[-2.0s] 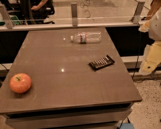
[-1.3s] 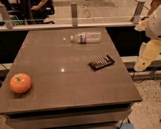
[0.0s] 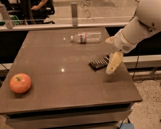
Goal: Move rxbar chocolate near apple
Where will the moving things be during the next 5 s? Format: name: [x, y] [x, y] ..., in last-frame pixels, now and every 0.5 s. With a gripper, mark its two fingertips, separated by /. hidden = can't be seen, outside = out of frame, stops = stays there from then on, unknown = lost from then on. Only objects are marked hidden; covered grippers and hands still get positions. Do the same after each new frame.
black chocolate RXBAR: [102, 63] [102, 63] [102, 63] [102, 63] [102, 63] [101, 64] [97, 62] [85, 60] [78, 64] stops
robot gripper with yellow fingers: [108, 72]/[106, 41] [103, 72]/[101, 44] [101, 72]/[99, 48] [100, 71]/[98, 53] [99, 71]/[98, 58] [97, 68]/[96, 59] [93, 66]/[92, 58] [82, 59]/[81, 53] [79, 55]/[77, 52] [70, 56]/[68, 54] [69, 60]/[67, 57]

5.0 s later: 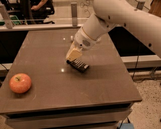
black chocolate RXBAR: [78, 64] [78, 64] [78, 64] [78, 64] [78, 64] [78, 65] [79, 67] [79, 66] [78, 64] [77, 61] [70, 62]
robot gripper with yellow fingers: [69, 60]/[67, 57] [70, 64]/[69, 56] [73, 71]/[75, 48] [74, 72]/[77, 46] [75, 74]/[78, 49] [74, 73]/[76, 55] [74, 70]/[74, 62] [74, 69]/[74, 61] [73, 67]/[73, 59] [72, 64]/[71, 56] [65, 65]/[64, 57]

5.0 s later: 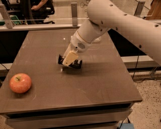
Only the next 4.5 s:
black chocolate RXBAR: [70, 62] [57, 68] [46, 74] [44, 78] [44, 80] stops
robot gripper with yellow fingers: [65, 65]/[64, 57] [52, 71]/[50, 62] [41, 77]/[40, 68] [39, 81]/[38, 72] [38, 83]/[37, 74] [38, 84]/[38, 74] [38, 85]/[38, 74] [46, 87]/[47, 63] [63, 81]/[63, 54] [74, 78]/[73, 49]

